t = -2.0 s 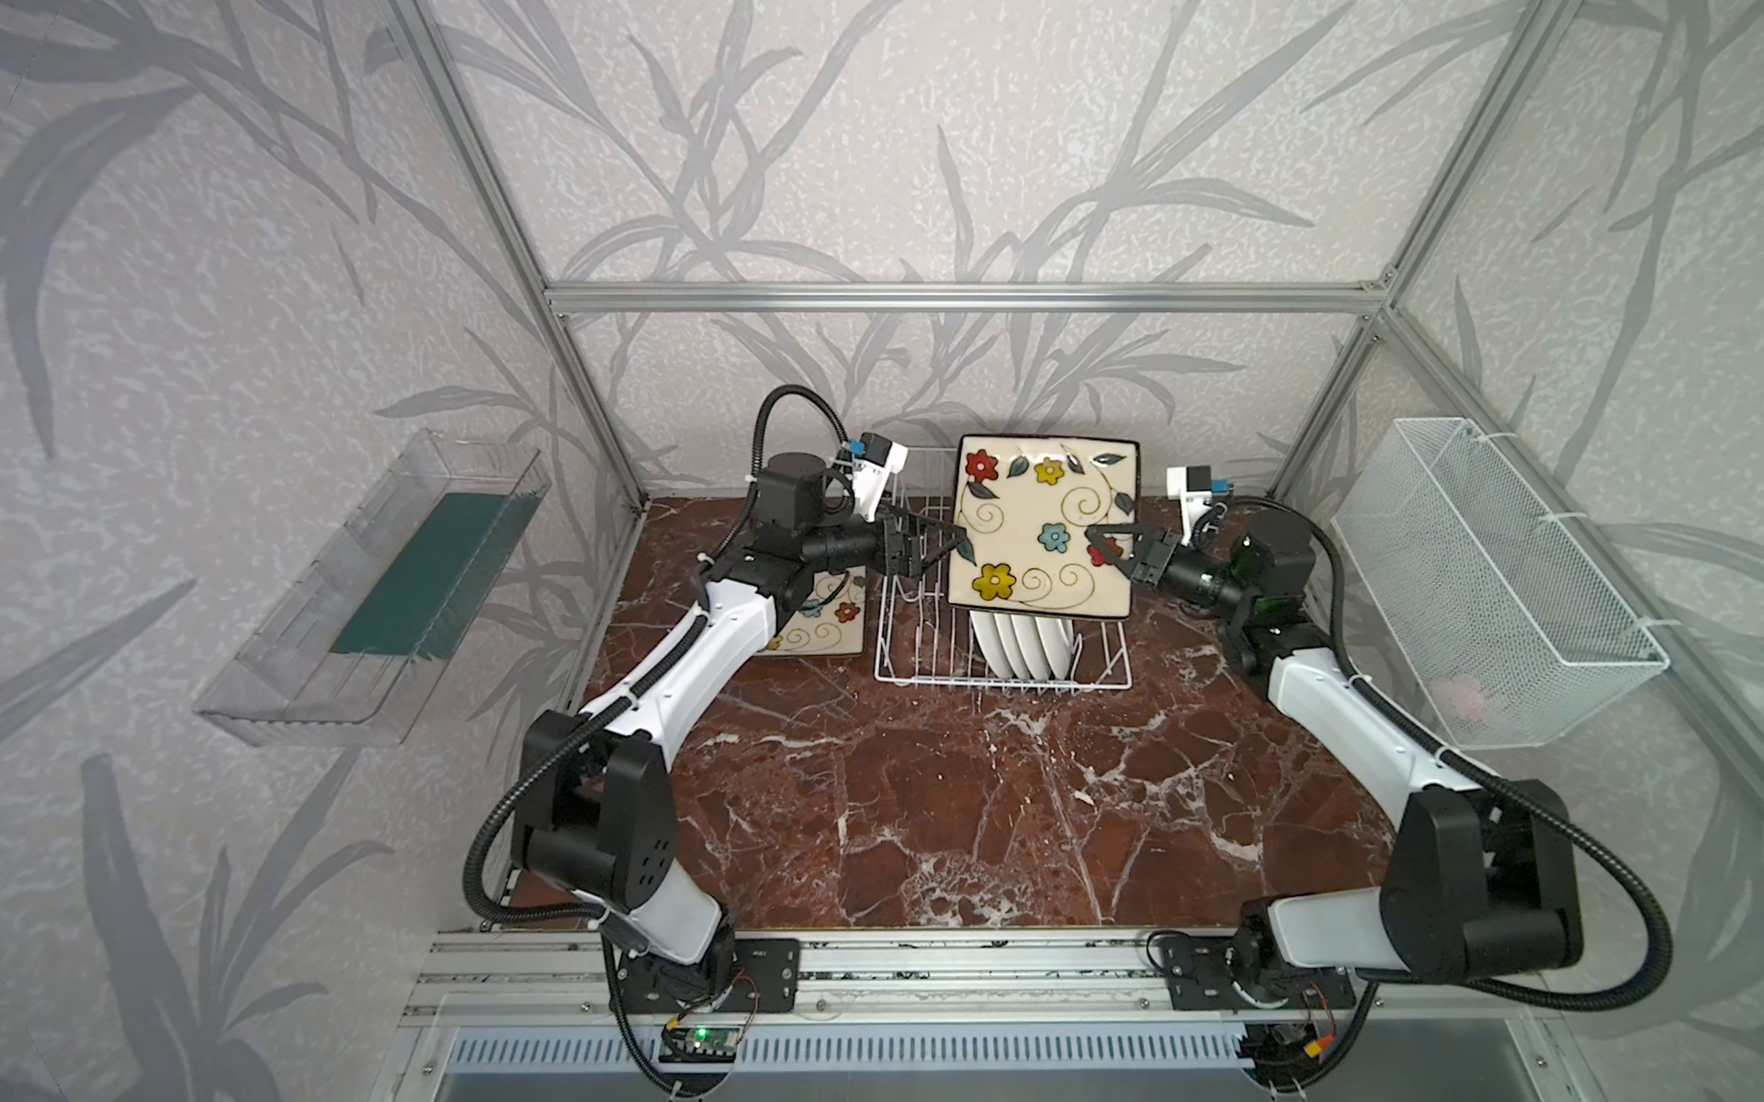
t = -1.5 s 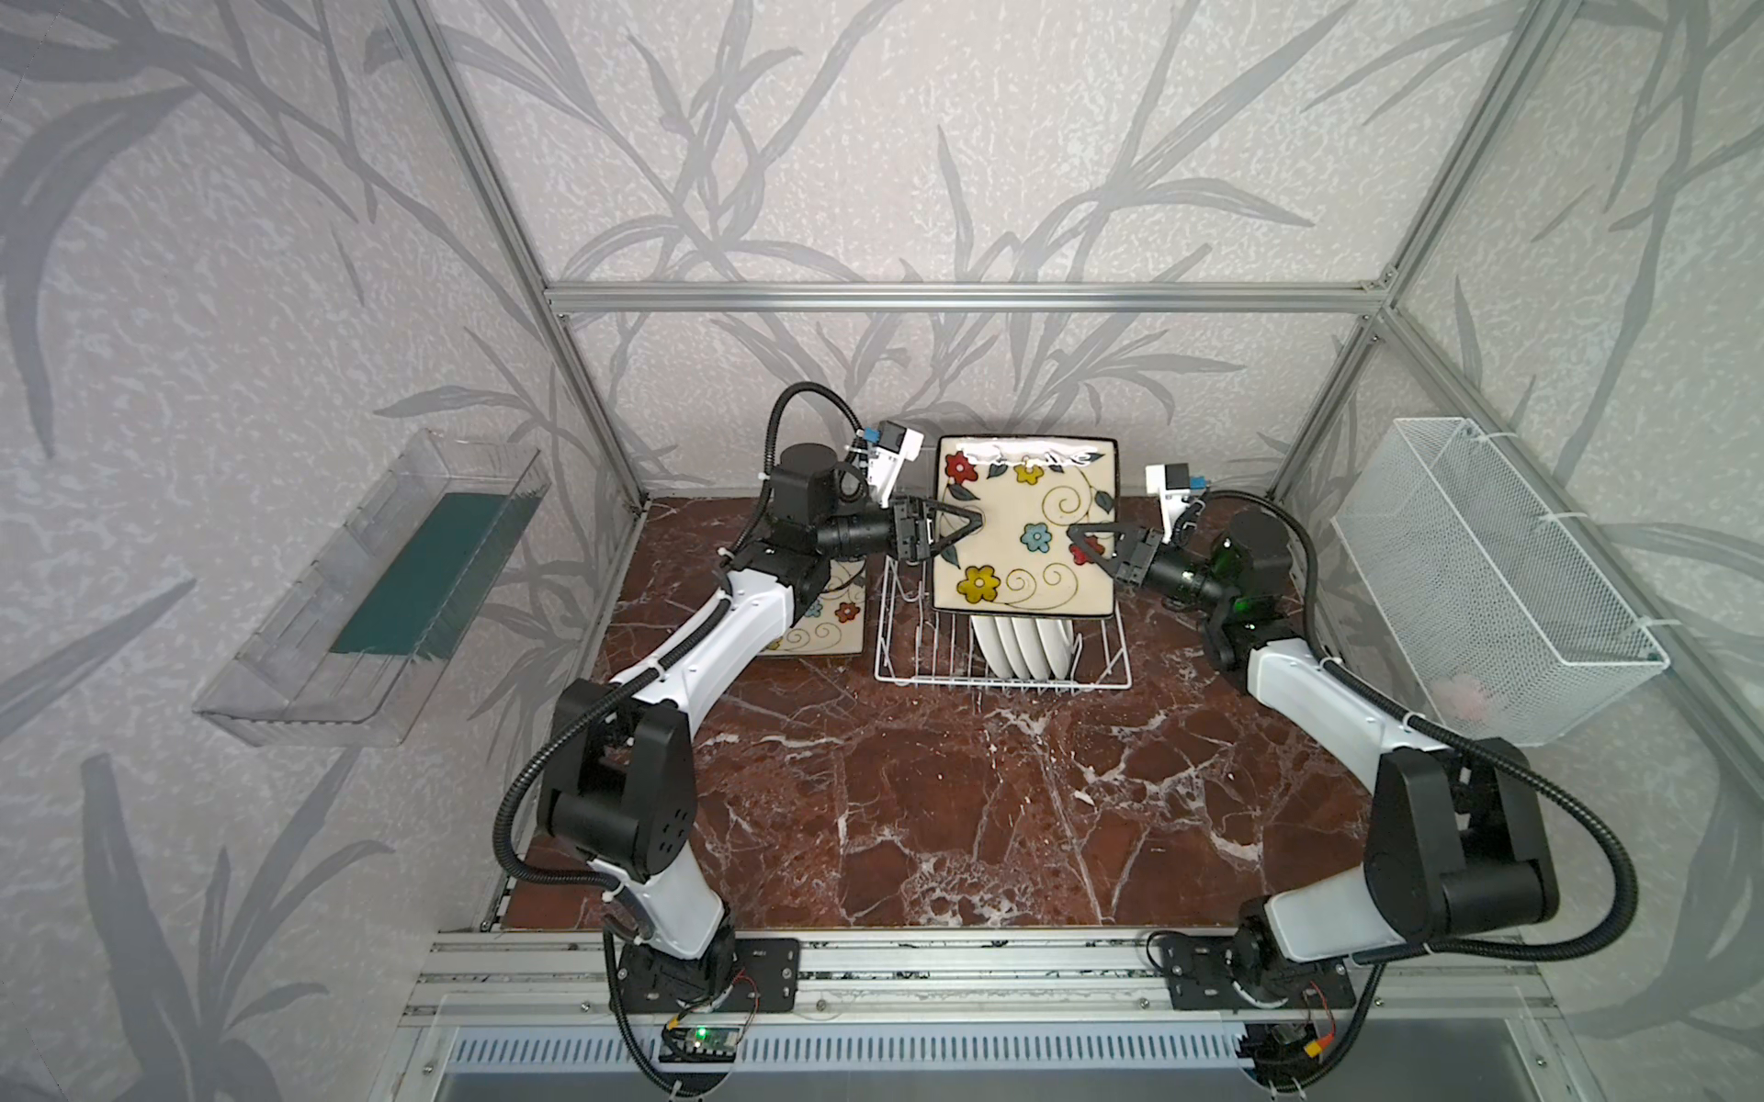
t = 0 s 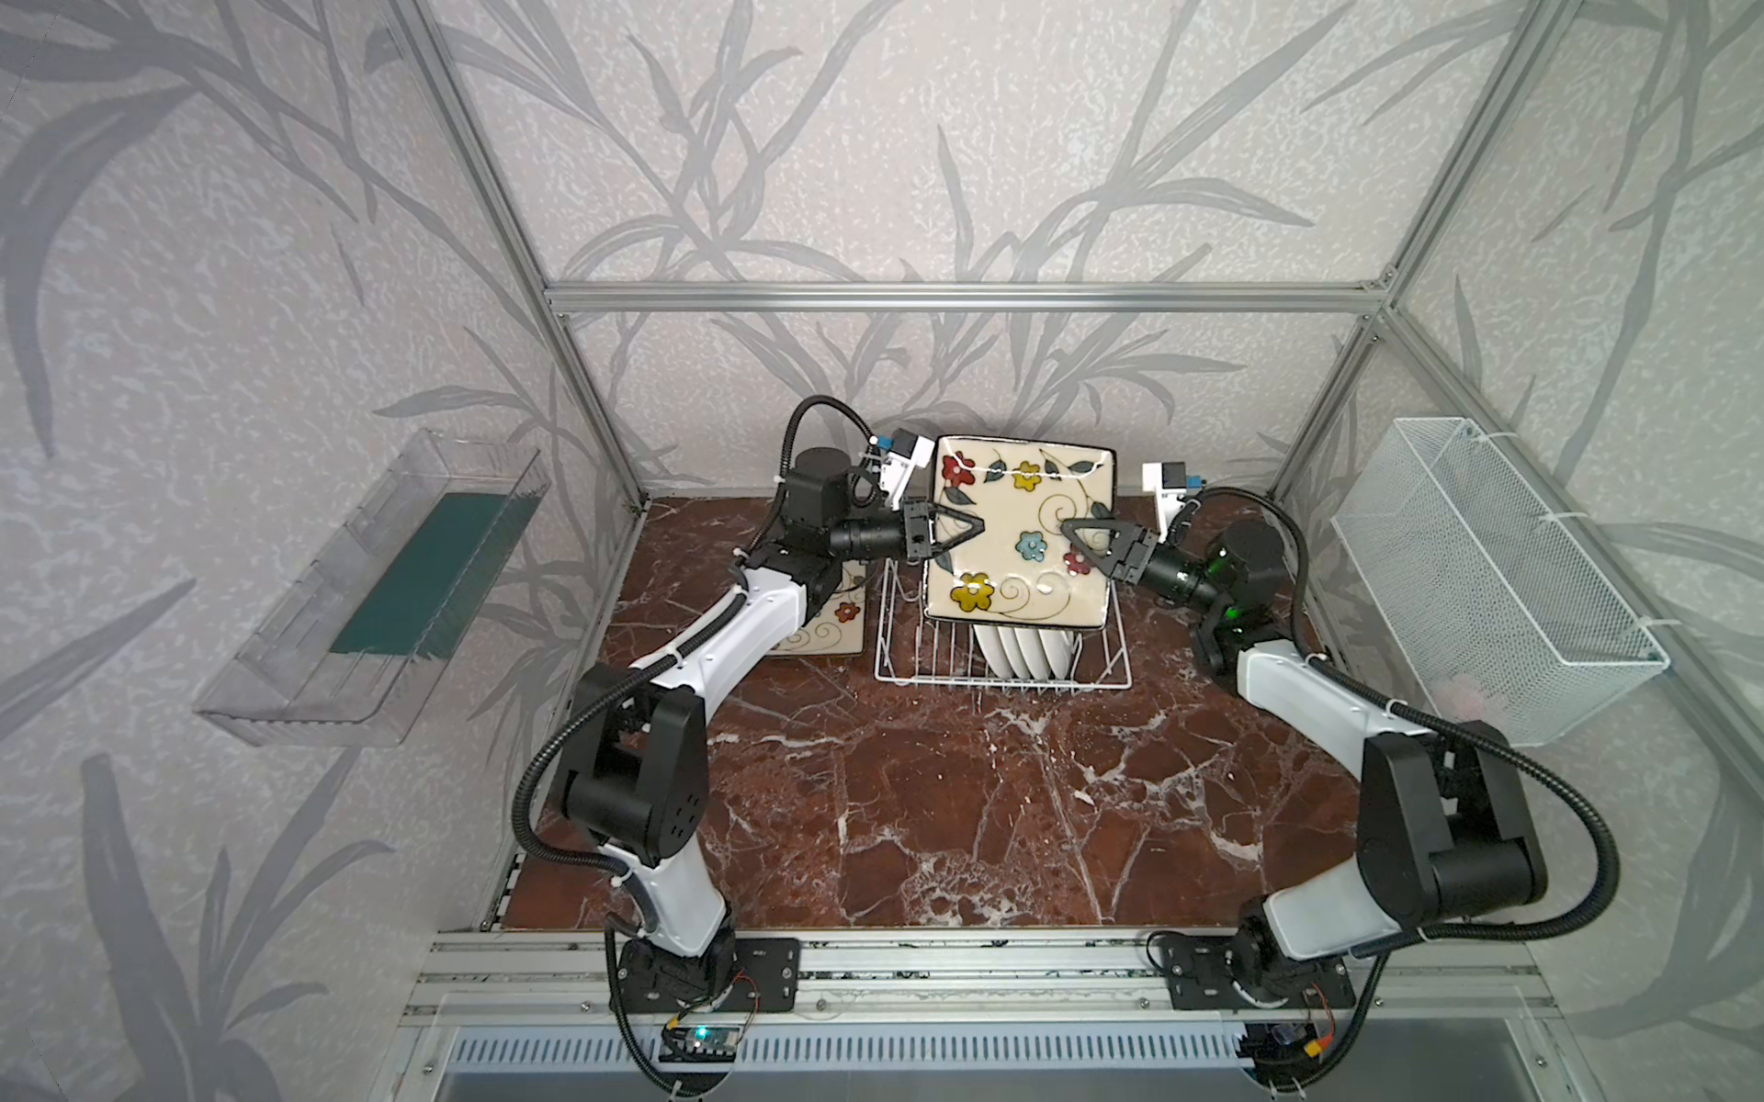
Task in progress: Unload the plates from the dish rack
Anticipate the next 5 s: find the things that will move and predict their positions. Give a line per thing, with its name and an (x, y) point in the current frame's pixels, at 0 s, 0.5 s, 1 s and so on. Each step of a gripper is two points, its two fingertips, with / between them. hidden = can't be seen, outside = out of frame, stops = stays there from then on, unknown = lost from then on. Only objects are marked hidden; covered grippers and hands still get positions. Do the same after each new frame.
square floral plate: (1020, 532) (1010, 525) (950, 511) (843, 490) (779, 533) (776, 569) (781, 577) (786, 578) stops
robot's left gripper: (981, 525)/(984, 525) (974, 521)/(977, 520) (910, 503)/(917, 501) (793, 488)/(800, 485) (741, 529)/(749, 525) (740, 564)/(747, 561) (748, 566)/(755, 563) (758, 572)/(763, 568) (759, 575)/(764, 571) (756, 580)/(761, 575) (749, 587)/(760, 577)
robot's right gripper: (1061, 525)/(1063, 527) (1070, 521)/(1078, 526) (1091, 553)/(1124, 541) (1066, 614)/(1104, 578) (1036, 635)/(1079, 591) (1034, 636)/(1077, 593) (1031, 639)/(1073, 597) (1023, 641)/(1065, 601) stops

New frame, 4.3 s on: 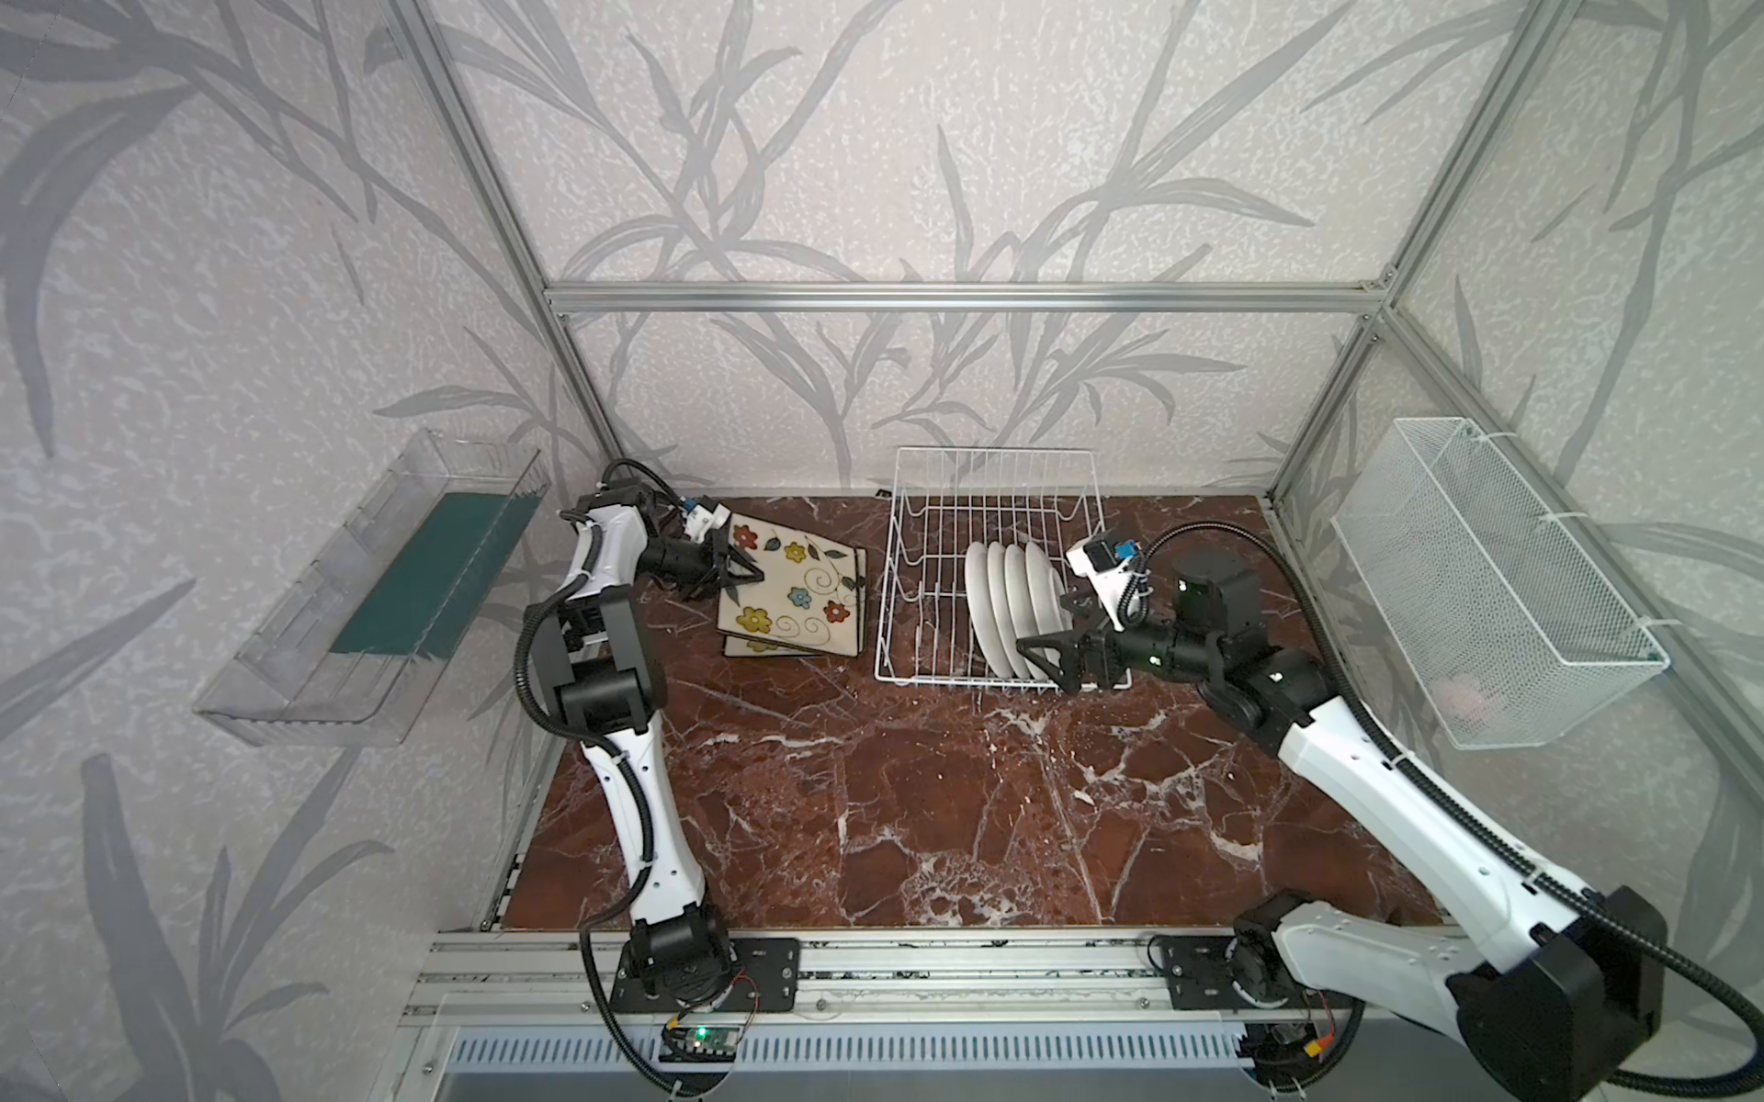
robot's left gripper: (757, 579)/(762, 575) (754, 583)/(763, 575) (742, 590)/(757, 577) (735, 600)/(756, 583) (722, 604)/(749, 584) (704, 579)/(748, 552) (716, 547)/(770, 526) (776, 513)/(829, 501) (880, 545)/(913, 540) (931, 581)/(958, 578) (961, 592)/(977, 589)
robot's right gripper: (1017, 646)/(1058, 604) (1014, 645)/(1054, 600) (1013, 649)/(1054, 604) (1013, 653)/(1055, 608) (1014, 652)/(1056, 607) (1020, 640)/(1067, 595) (1026, 633)/(1078, 589) (1039, 630)/(1096, 592) (1063, 623)/(1126, 597) (1084, 622)/(1149, 608) (1084, 630)/(1148, 616)

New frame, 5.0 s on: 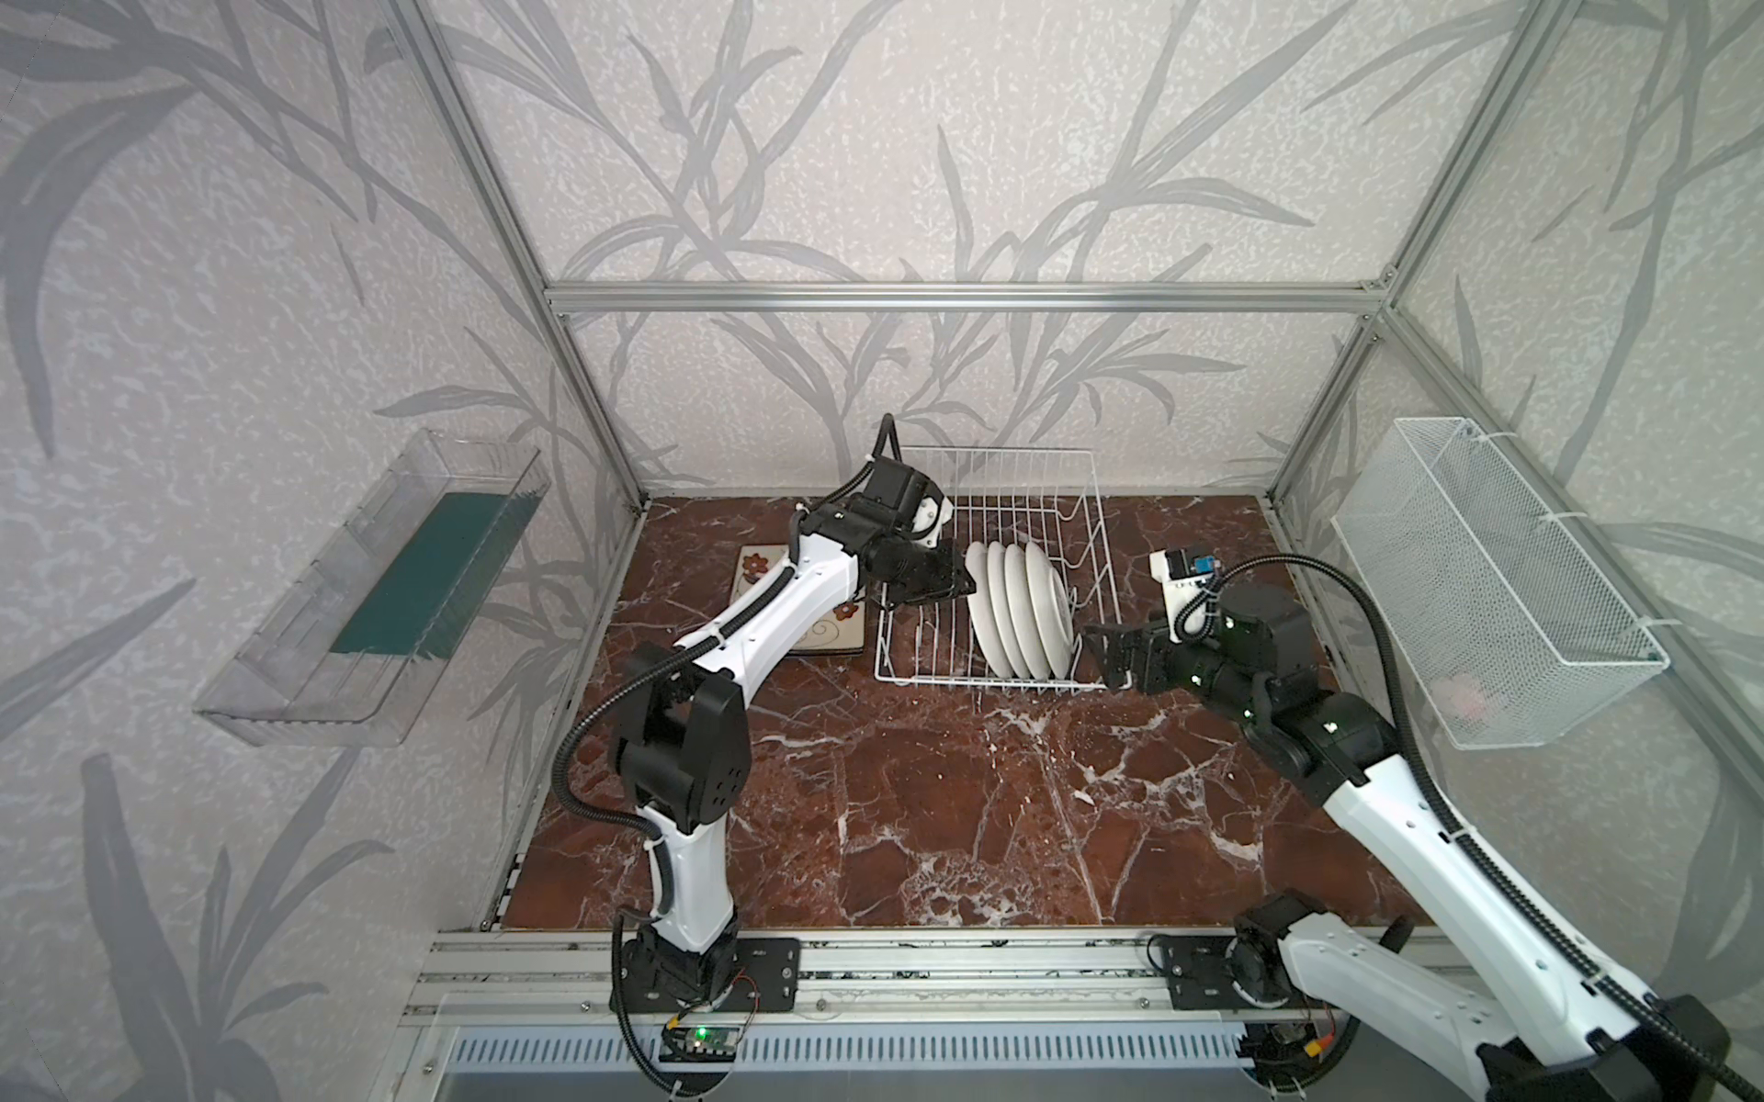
round white plate with red characters: (987, 612) (987, 612) (998, 609) (1001, 609) (1001, 602) (1001, 594) (1001, 587) (978, 554) (959, 529) (910, 477) (912, 487)
robot's left gripper: (961, 592)/(977, 589) (974, 601)/(988, 598) (998, 592)/(1001, 591) (1003, 594)/(1006, 593) (1005, 594)/(1008, 593) (1001, 581)/(1004, 580) (998, 572)/(1001, 571) (982, 548)/(985, 547) (966, 533)/(970, 532) (921, 494)/(925, 495) (917, 544)/(920, 547)
robot's right gripper: (1084, 630)/(1148, 616) (1080, 633)/(1143, 619) (1080, 638)/(1142, 621) (1079, 636)/(1141, 620) (1078, 633)/(1140, 618) (1078, 633)/(1140, 618) (1079, 633)/(1142, 618) (1080, 631)/(1143, 617) (1080, 631)/(1141, 616) (1072, 612)/(1128, 600) (1065, 561)/(1110, 563)

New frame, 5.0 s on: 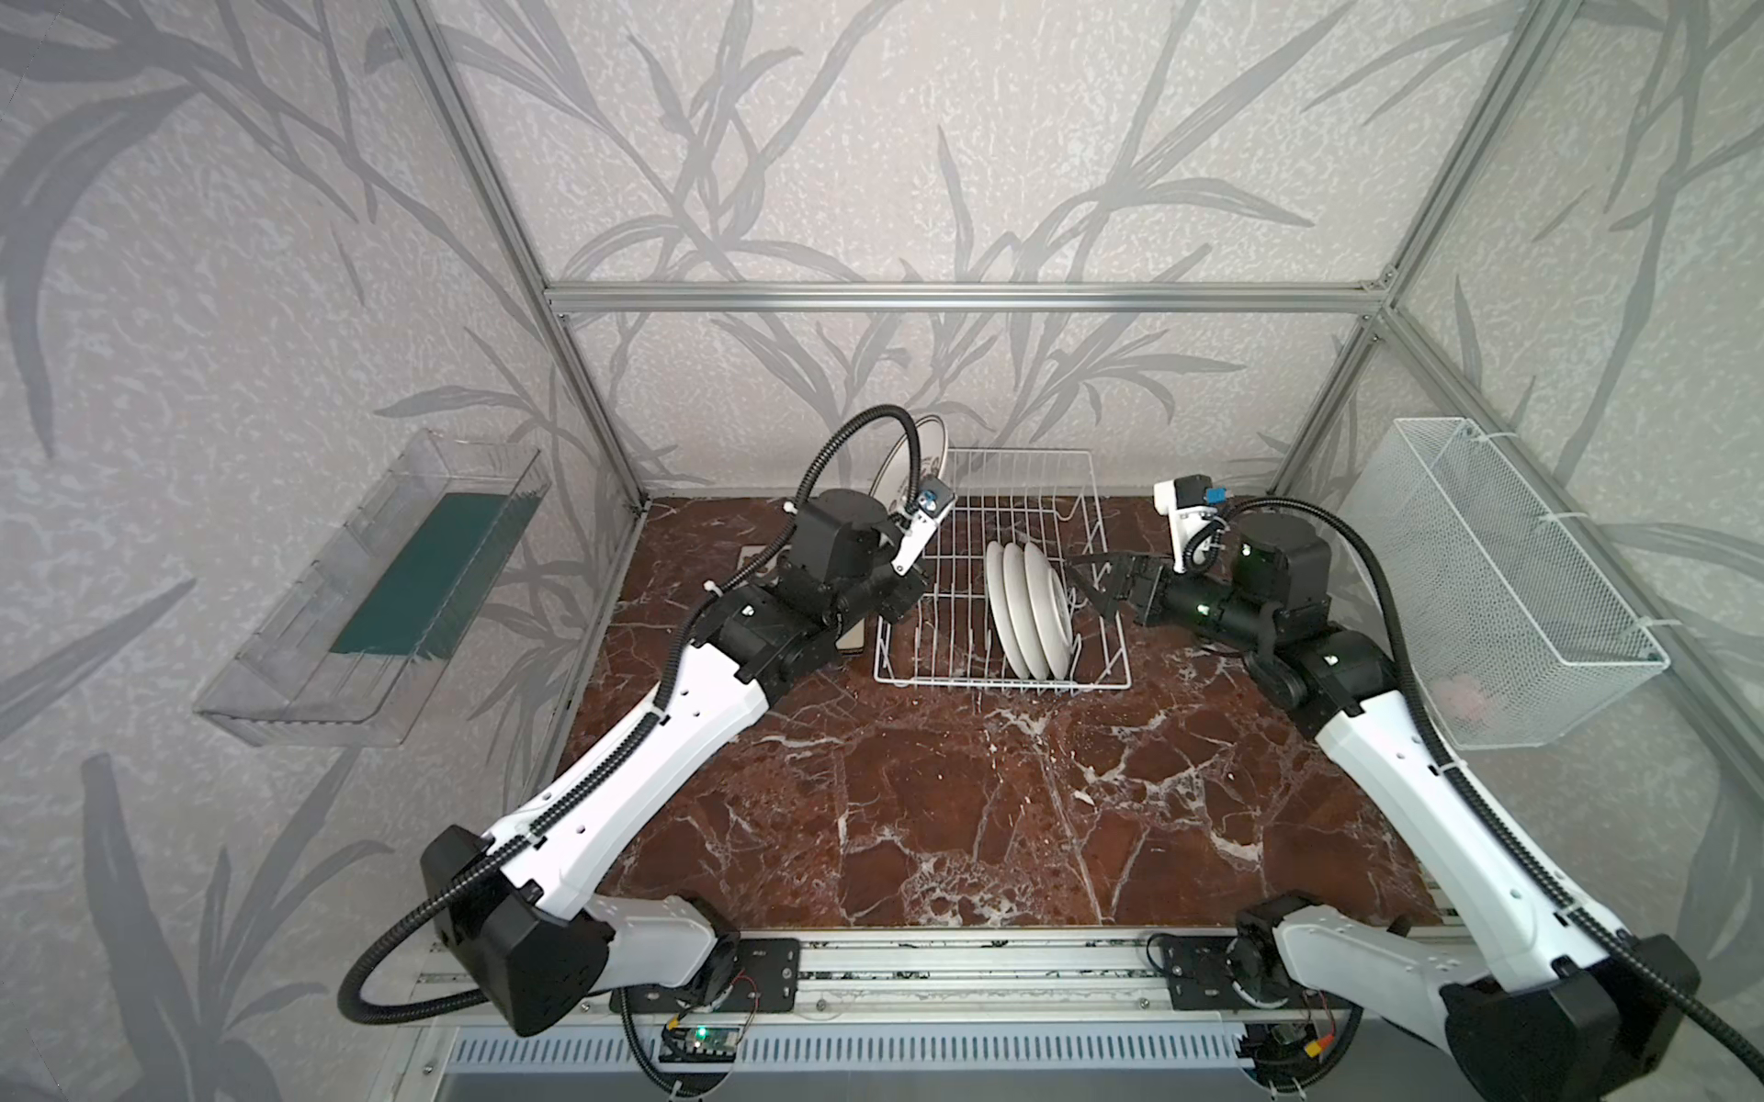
round white plate with red characters: (910, 485) (948, 518) (965, 546) (970, 551) (974, 553) (998, 551) (996, 566) (1004, 570) (1004, 569) (994, 577) (988, 583)
robot's left gripper: (913, 538)/(917, 541) (937, 572)/(938, 576) (946, 597)/(946, 601) (948, 601)/(948, 604) (954, 594)/(953, 618) (897, 539)/(935, 581) (923, 562)/(953, 584) (934, 572)/(959, 588) (902, 556)/(939, 577) (921, 558)/(944, 568) (933, 576)/(947, 582)
robot's right gripper: (1066, 562)/(1112, 563) (1053, 530)/(1089, 543) (1015, 545)/(1046, 561) (1013, 544)/(1028, 553) (1020, 548)/(1023, 551) (1055, 543)/(1058, 545) (1048, 554)/(1050, 556) (1050, 562)/(1052, 563) (1058, 556)/(1060, 556) (1048, 561)/(1050, 561) (1039, 566)/(1041, 567)

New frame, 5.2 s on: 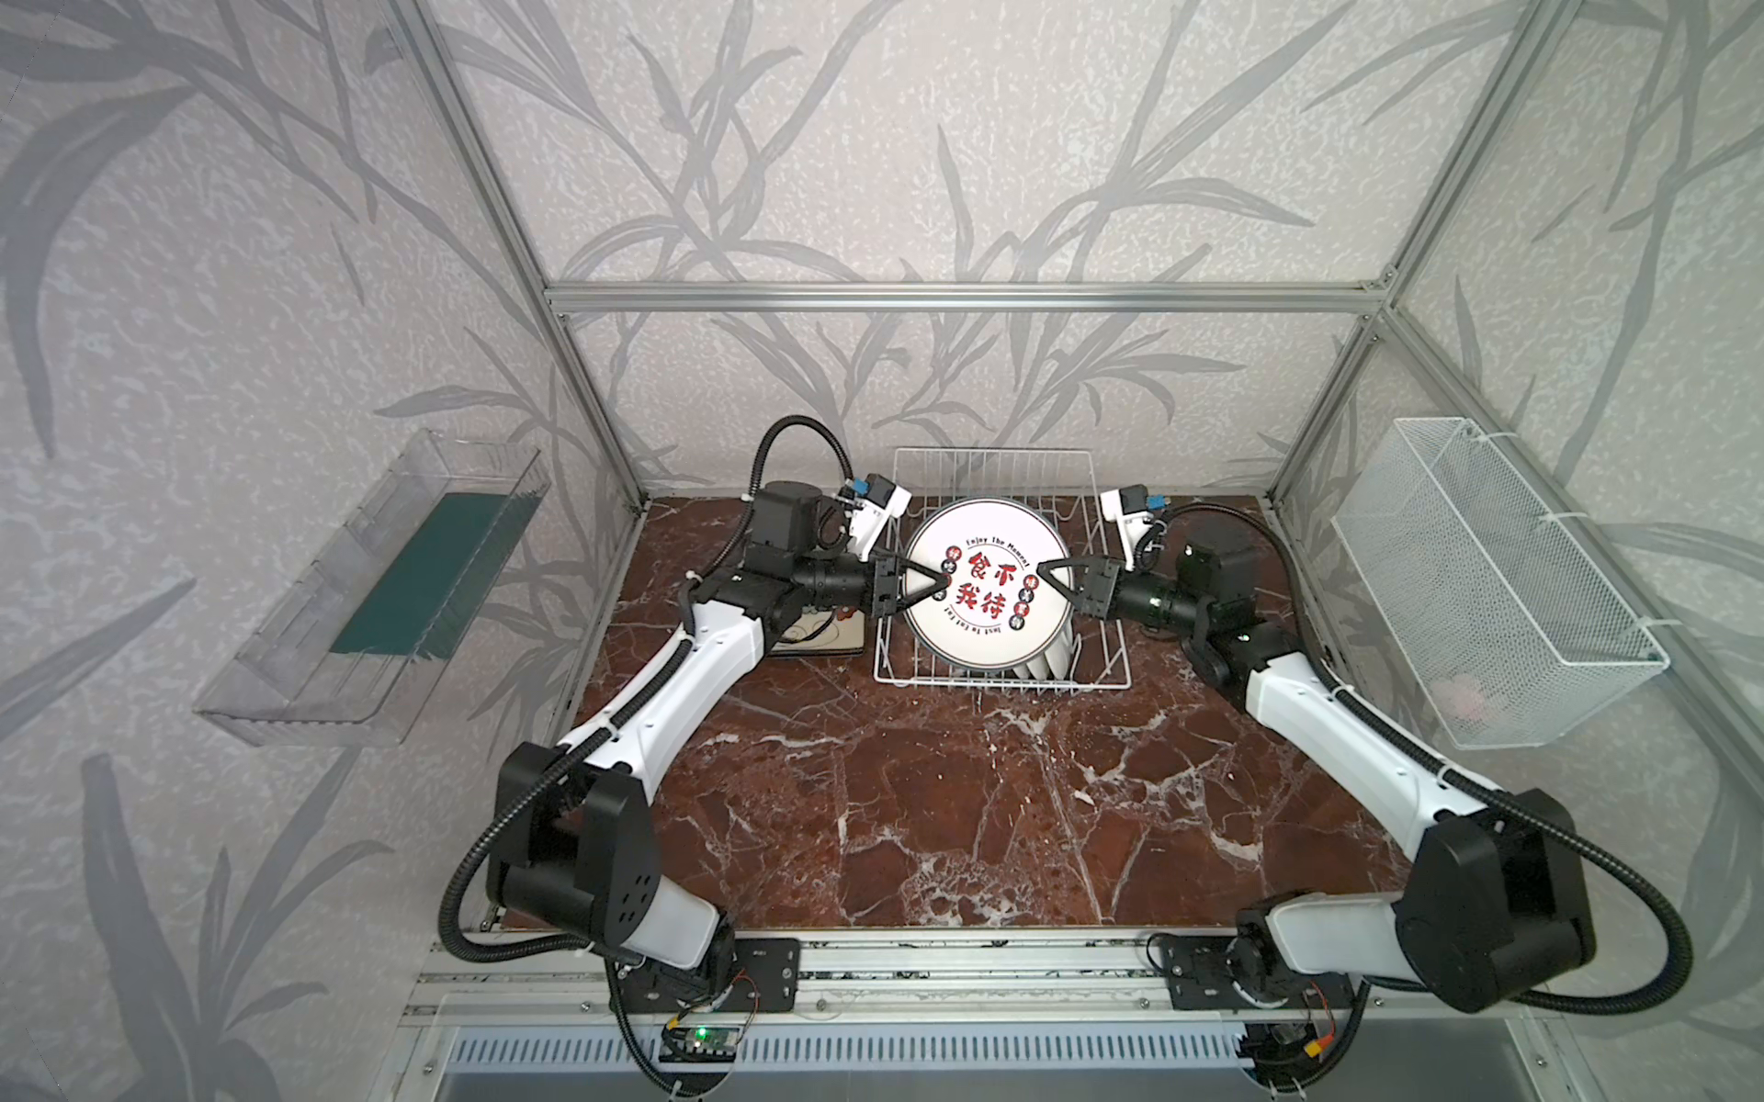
round white plate with red characters: (987, 584) (987, 584) (978, 581) (954, 619) (926, 710) (911, 768) (915, 774) stops
robot's left gripper: (937, 579)/(947, 583) (938, 580)/(940, 581) (929, 576)/(932, 576) (904, 602)/(907, 602) (876, 712)/(879, 712) (859, 791)/(862, 789) (870, 784)/(873, 782) (872, 792)/(878, 787) (861, 805)/(889, 782) (827, 788)/(882, 752) (798, 666)/(866, 650)
robot's right gripper: (1038, 568)/(1040, 568) (1035, 570)/(1038, 569) (1029, 570)/(1053, 569) (1048, 586)/(1091, 568) (1055, 601)/(1102, 579) (1056, 602)/(1104, 579) stops

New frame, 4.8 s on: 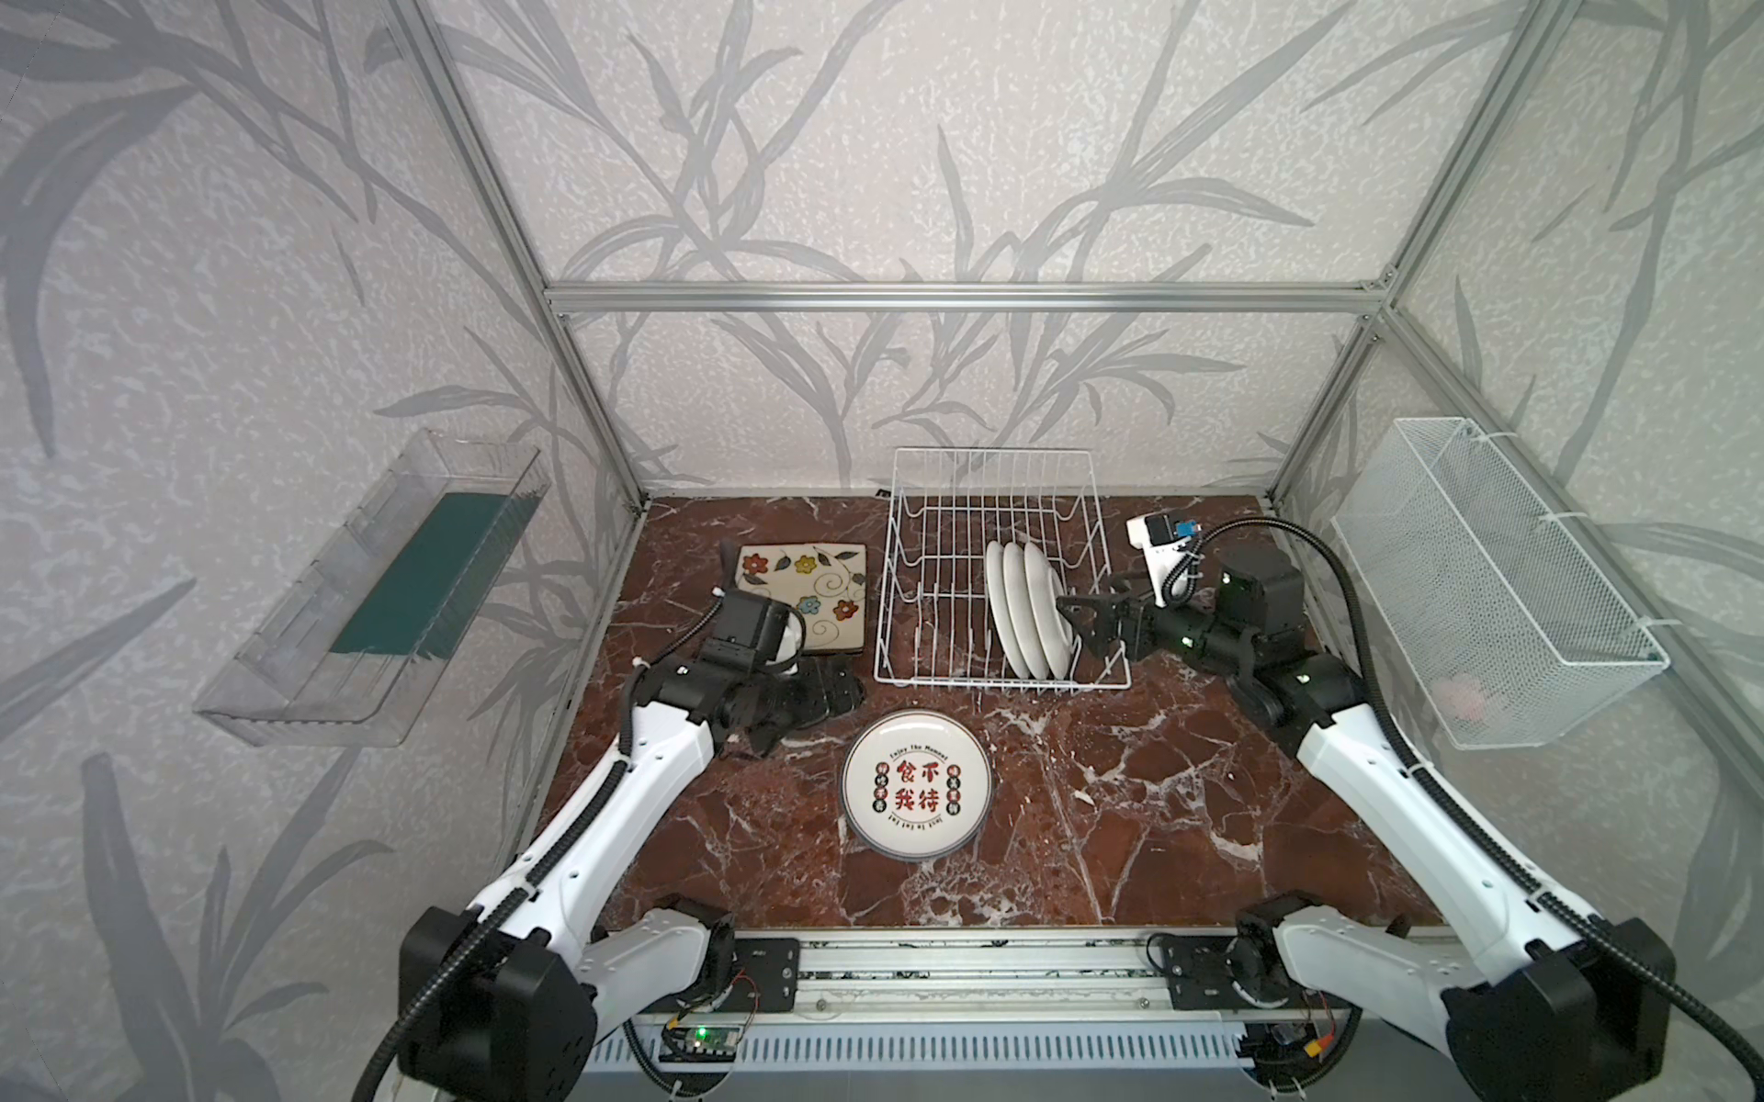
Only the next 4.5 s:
robot's left gripper: (801, 722)/(865, 695) (849, 616)/(907, 607) (953, 597)/(989, 593) (980, 590)/(1005, 585) (992, 584)/(1009, 580) (988, 587)/(1011, 581) (989, 583)/(1001, 580) (991, 590)/(1003, 587) (1004, 593)/(1008, 592) (1010, 592)/(1013, 591)
robot's right gripper: (1058, 602)/(1108, 580) (1081, 605)/(1138, 587) (1112, 606)/(1173, 598) stops

